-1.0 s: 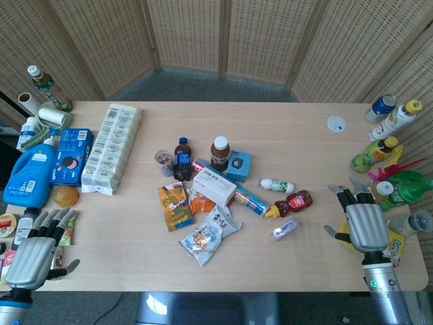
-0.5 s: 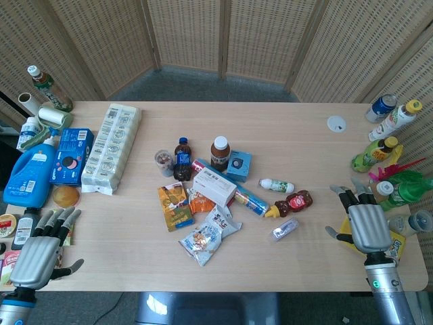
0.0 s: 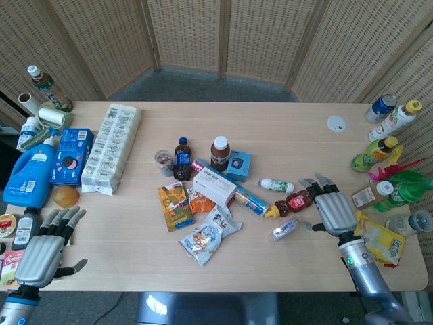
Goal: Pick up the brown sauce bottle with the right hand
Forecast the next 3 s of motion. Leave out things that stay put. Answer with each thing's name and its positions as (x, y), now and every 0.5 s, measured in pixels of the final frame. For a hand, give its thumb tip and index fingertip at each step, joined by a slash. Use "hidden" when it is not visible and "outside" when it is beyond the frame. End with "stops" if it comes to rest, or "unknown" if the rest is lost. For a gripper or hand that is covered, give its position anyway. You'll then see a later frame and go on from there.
brown sauce bottle with yellow cap: (291, 204) (291, 204) (291, 204) (292, 205) (296, 202) (302, 192) (305, 179)
small white bottle with green label: (277, 186) (277, 186) (277, 186) (277, 186) (283, 181) (298, 173) (308, 168)
right robot hand: (304, 222)/(299, 180) (287, 217)/(279, 177) (287, 215)/(281, 178) (292, 214)/(288, 183) (293, 211)/(295, 186) (298, 200)/(303, 181) (299, 189)/(306, 168)

